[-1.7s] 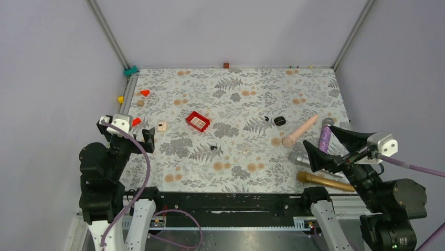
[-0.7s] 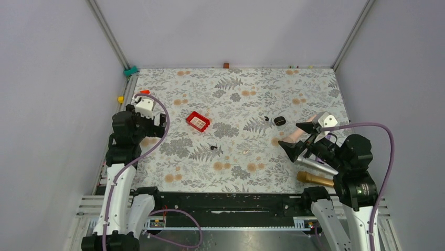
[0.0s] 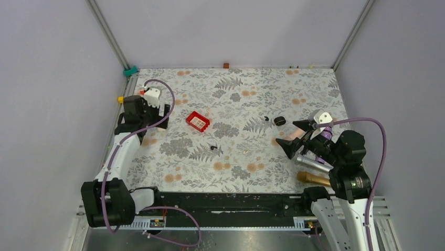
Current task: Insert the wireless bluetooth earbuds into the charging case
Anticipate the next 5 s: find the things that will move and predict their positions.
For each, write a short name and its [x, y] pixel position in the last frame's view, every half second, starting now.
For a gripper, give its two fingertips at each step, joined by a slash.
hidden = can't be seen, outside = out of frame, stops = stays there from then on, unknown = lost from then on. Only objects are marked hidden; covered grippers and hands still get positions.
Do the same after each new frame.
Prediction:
beige earbud charging case: hidden hidden [162, 126] [162, 126] [162, 126] [162, 126] [162, 126] hidden [219, 128] hidden hidden
robot's left gripper: [149, 113]/[168, 118] [154, 107]/[172, 113] [153, 119]/[171, 125] [151, 121]/[168, 125] [155, 126]/[169, 129] [160, 127]/[168, 129] [163, 114]/[171, 116] [192, 105]/[199, 111] [213, 120]/[218, 129] [218, 124]/[221, 133] [218, 125]/[222, 134]
robot's right gripper: [276, 138]/[293, 122] [276, 138]/[292, 122] [276, 138]/[292, 123] [276, 138]/[292, 123] [276, 139]/[292, 123] [276, 139]/[291, 123] [268, 124]/[281, 112] [246, 111]/[256, 101] [230, 119]/[240, 113] [224, 123]/[232, 117] [222, 127]/[228, 122]

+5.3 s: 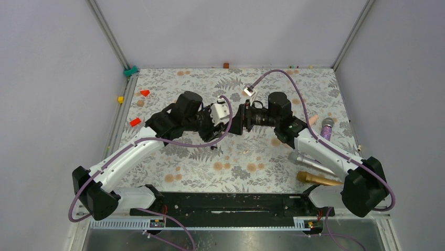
beige earbud charging case: hidden hidden hidden hidden hidden [225, 132] [229, 136] [229, 139] [230, 141] [233, 141] [230, 130]
robot's left gripper: [219, 125]/[222, 134] [219, 126]/[223, 135] [219, 126]/[223, 135] [219, 125]/[223, 135] [218, 119]/[226, 139] [211, 118]/[217, 139] [223, 131]/[222, 146] [226, 140]/[225, 149] [226, 143]/[226, 146] [229, 140]/[228, 143] [228, 133]/[228, 136]
robot's right gripper: [221, 129]/[227, 123] [221, 129]/[226, 124] [221, 130]/[226, 125] [220, 130]/[223, 128] [221, 129]/[223, 128] [227, 135]/[228, 132] [232, 140]/[232, 136] [232, 142]/[232, 138] [232, 144]/[233, 140] [233, 135]/[236, 125] [233, 134]/[236, 122]

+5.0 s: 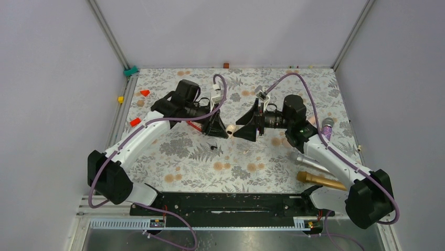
beige earbud charging case: [230, 130] [229, 127] [229, 125] [229, 125] [230, 129] [232, 133] [232, 137] [232, 140] [232, 141] stops
robot's left gripper: [228, 133]/[228, 136] [226, 131]/[226, 133] [226, 129]/[227, 131] [227, 129]/[227, 131] [223, 122]/[225, 137] [227, 140]/[222, 156] [229, 138]/[227, 150] [230, 139]/[228, 148] [231, 140]/[231, 146] stops
robot's right gripper: [233, 133]/[236, 122] [233, 131]/[235, 121] [231, 128]/[233, 122] [231, 126]/[232, 123] [232, 131]/[233, 128] [234, 135]/[234, 132] [235, 137]/[235, 134] [234, 141]/[234, 137] [233, 141]/[233, 138] [233, 143]/[233, 136] [235, 140]/[238, 127]

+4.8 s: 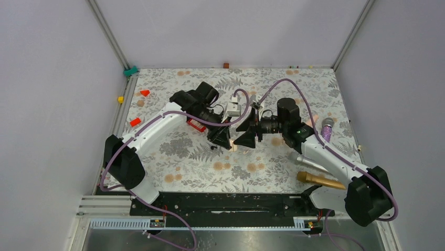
beige earbud charging case: [232, 145] [231, 142] [231, 140] [231, 137] [230, 135] [220, 126] [203, 115] [188, 116] [182, 117] stops
robot's left gripper: [231, 144]/[231, 147] [229, 142]/[229, 145] [230, 141]/[230, 144] [230, 138]/[230, 141] [228, 137]/[228, 140] [218, 124]/[218, 127] [201, 116]/[202, 120] [189, 120]/[190, 125] [181, 119]/[183, 123] stops
robot's right gripper: [234, 142]/[236, 129] [235, 139]/[238, 126] [234, 138]/[236, 126] [232, 142]/[234, 130] [237, 132]/[243, 120] [240, 129]/[246, 115] [245, 135]/[251, 125] [245, 149]/[251, 137] [246, 151]/[252, 139] [251, 154]/[256, 139] [251, 153]/[256, 136]

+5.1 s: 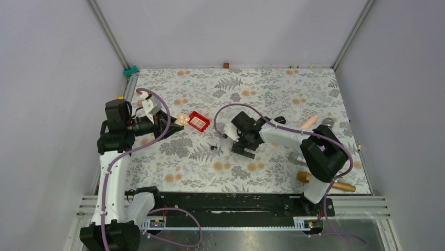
robot's right gripper: [250, 154]/[254, 138] [247, 147]/[252, 130] [242, 145]/[248, 127] [241, 140]/[248, 123] [240, 152]/[246, 134] [242, 153]/[248, 135] [246, 147]/[251, 129] [248, 146]/[257, 130] [242, 144]/[252, 137] [246, 143]/[251, 142] [243, 145]/[247, 144]

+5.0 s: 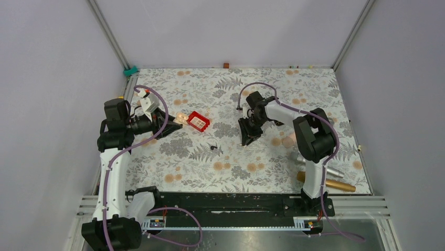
beige earbud charging case: [181, 119] [181, 119] [181, 119] [179, 119] [179, 119] [179, 120] [179, 121] [182, 121] [190, 122] [205, 126] [220, 129]
beige earbud: [243, 146] [243, 146] [243, 146] [243, 146] [243, 146] [243, 146] [243, 146] [244, 142] [245, 132] hidden hidden
robot's left gripper: [180, 121]/[182, 124] [180, 121]/[182, 124] [180, 121]/[182, 125] [178, 122]/[180, 125] [178, 122]/[179, 126] [178, 122]/[180, 126] [178, 122]/[180, 126] [178, 122]/[179, 126] [181, 122]/[183, 126] [207, 122]/[208, 125] [219, 133]/[220, 136]
robot's right gripper: [243, 145]/[247, 144] [243, 144]/[247, 143] [241, 147]/[250, 145] [243, 143]/[253, 139] [243, 143]/[252, 143] [243, 143]/[248, 144] [242, 144]/[247, 144] [243, 145]/[244, 145] [246, 136]/[247, 136] [250, 117]/[252, 117] [238, 123]/[239, 122]

